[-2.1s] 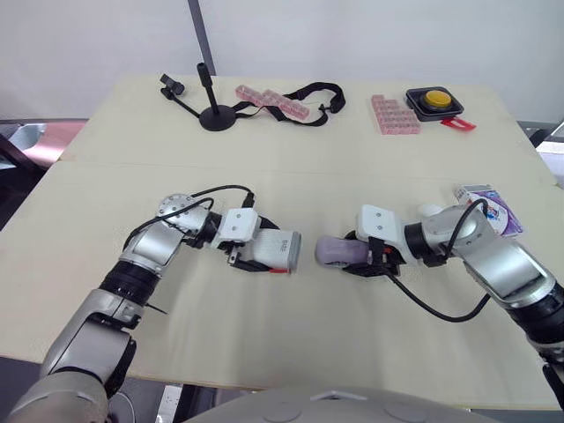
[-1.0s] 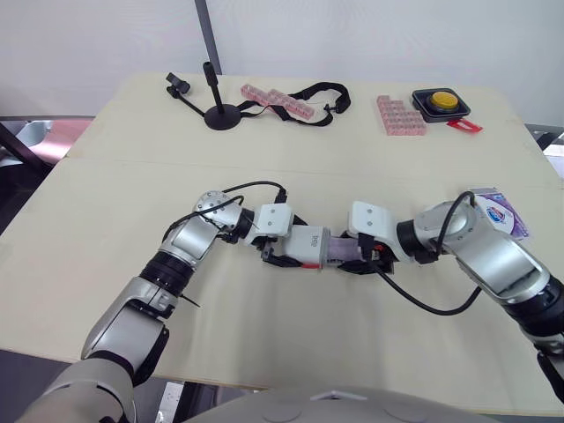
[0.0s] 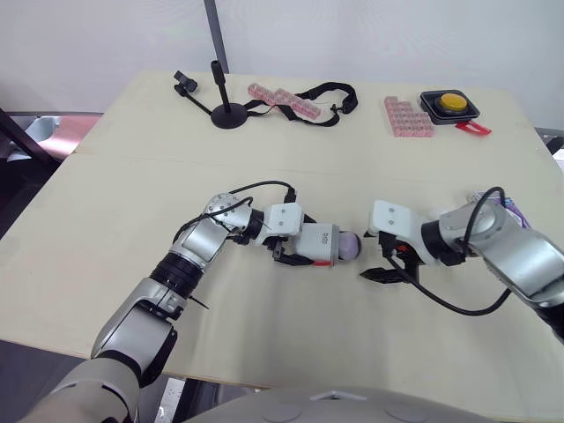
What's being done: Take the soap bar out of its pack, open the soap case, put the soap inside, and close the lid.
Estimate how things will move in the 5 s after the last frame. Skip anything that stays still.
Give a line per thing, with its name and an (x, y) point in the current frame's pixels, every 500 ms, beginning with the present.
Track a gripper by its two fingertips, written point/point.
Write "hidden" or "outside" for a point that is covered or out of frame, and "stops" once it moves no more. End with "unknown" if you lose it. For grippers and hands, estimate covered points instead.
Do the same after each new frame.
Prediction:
grey soap case with red strap: (314, 242) (316, 242) (317, 242) (319, 240) (322, 238) (329, 236) (333, 238) stops
left gripper: (316, 262)/(319, 224) (317, 262)/(321, 224) (319, 262)/(323, 224) (320, 260)/(324, 222) (324, 258)/(328, 219) (332, 256)/(333, 216) (336, 259)/(338, 218) stops
right gripper: (359, 274)/(363, 235) (363, 261)/(364, 242) (351, 260)/(352, 257) (360, 255)/(360, 252) (362, 255)/(364, 254) (356, 263)/(360, 264) (346, 261)/(352, 266) (336, 253)/(343, 259) (333, 249)/(340, 256) stops

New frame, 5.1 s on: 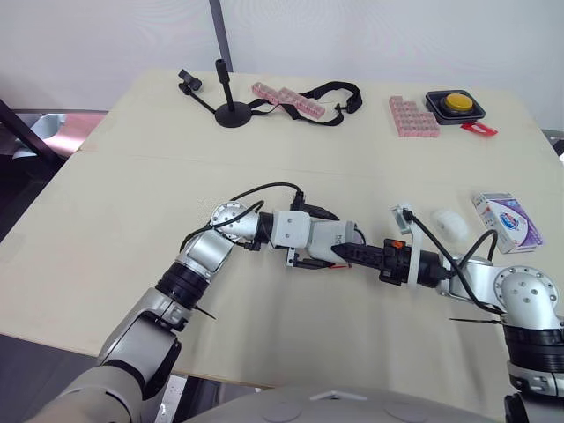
purple soap bar: (337, 239) (347, 232) (355, 231) (360, 230) (361, 231) (361, 234) (360, 234) (360, 234) (359, 234) (350, 240) (329, 252)
grey soap case with red strap: (330, 241) (343, 233) (351, 233) (355, 233) (356, 235) (356, 237) (357, 237) (357, 237) (356, 238) (347, 243) (327, 256)
left gripper: (337, 263)/(340, 219) (315, 249)/(314, 209) (335, 249)/(332, 208) (352, 251)/(349, 208) (357, 253)/(353, 210) (358, 255)/(354, 211) (358, 252)/(354, 218) (359, 250)/(354, 222) (357, 251)/(353, 222) (344, 255)/(341, 226) (325, 267)/(319, 237)
right gripper: (330, 248)/(337, 254) (345, 240)/(351, 245) (354, 245)/(358, 230) (359, 250)/(362, 222) (360, 252)/(364, 223) (360, 254)/(363, 225) (360, 254)/(363, 225) (359, 254)/(363, 224) (358, 259)/(362, 222) (366, 267)/(371, 229) (368, 275)/(379, 238)

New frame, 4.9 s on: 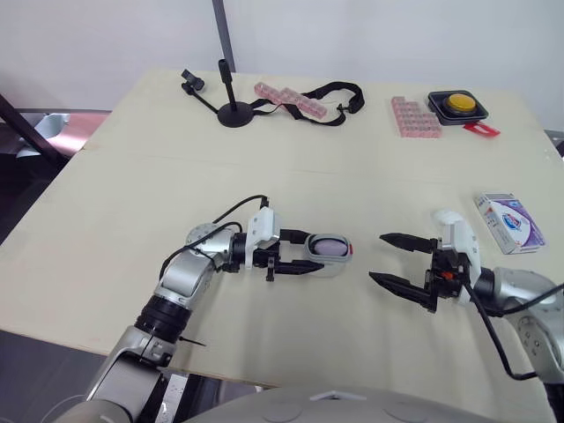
purple soap bar: (330, 250) (327, 257) (325, 261) (326, 260) (327, 258) (327, 257) (328, 257) (328, 256) (328, 255) (329, 254) hidden
white soap case lid: (452, 225) (444, 221) (437, 218) (439, 219) (441, 220) (441, 220) (440, 221) (411, 226) (376, 232) (340, 238) (329, 245)
left gripper: (325, 265)/(319, 236) (323, 272)/(318, 242) (321, 277)/(316, 246) (322, 275)/(317, 245) (322, 274)/(318, 244) (323, 273)/(318, 243) (323, 273)/(318, 243) (324, 272)/(318, 242) stops
right gripper: (368, 273)/(379, 236) (366, 283)/(380, 246) (370, 285)/(388, 250) (397, 254)/(420, 229) (424, 223)/(452, 208) (424, 220)/(453, 208) (424, 218)/(445, 210) (397, 226)/(412, 213) (363, 236)/(373, 216) (329, 246)/(334, 220) (318, 256)/(320, 227)

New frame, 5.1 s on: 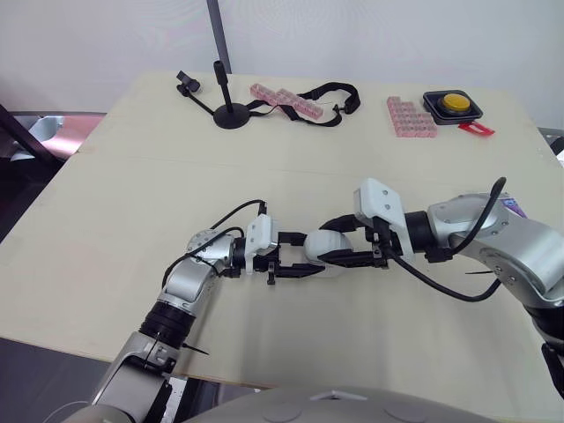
right gripper: (316, 257)/(319, 228) (320, 258)/(320, 229) (321, 258)/(320, 229) (320, 257)/(318, 228) (319, 257)/(317, 228) (319, 259)/(317, 227) (323, 266)/(324, 222) (325, 268)/(324, 224) stops

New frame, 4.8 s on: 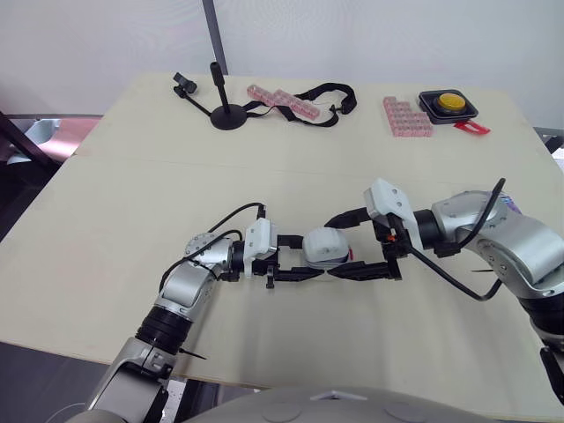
right gripper: (327, 271)/(324, 226) (329, 266)/(327, 227) (331, 261)/(330, 228) (332, 259)/(332, 230) (333, 262)/(334, 233) (333, 262)/(334, 232) (332, 261)/(333, 232) (332, 261)/(332, 231) (339, 265)/(340, 235) (357, 279)/(363, 246) (376, 292)/(385, 256)

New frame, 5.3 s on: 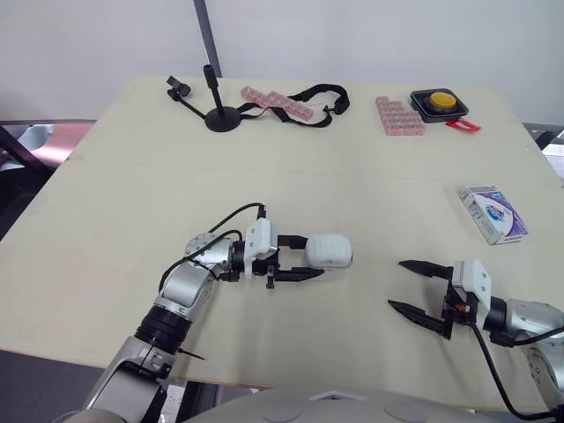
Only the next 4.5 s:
grey soap case with red strap: (328, 261) (328, 261) (328, 261) (327, 261) (326, 261) (326, 261) (325, 259) (317, 260) (310, 264) (309, 276)
white soap case lid: (328, 249) (328, 250) (328, 250) (327, 250) (326, 250) (326, 251) (325, 248) (318, 240) (311, 235) (312, 244)
left gripper: (325, 271)/(318, 242) (324, 271)/(317, 242) (324, 271)/(317, 242) (324, 272)/(317, 242) (323, 272)/(316, 242) (323, 272)/(316, 243) (322, 269)/(315, 241) (316, 263)/(311, 241) (311, 259)/(307, 244) (313, 266)/(307, 259)
right gripper: (387, 300)/(398, 263) (382, 249)/(386, 235) (342, 237)/(344, 231) (326, 237)/(327, 235) (326, 247)/(327, 244) (332, 246)/(333, 243) (355, 237)/(356, 234) (365, 256)/(367, 230) (369, 276)/(372, 227) (363, 274)/(367, 226)

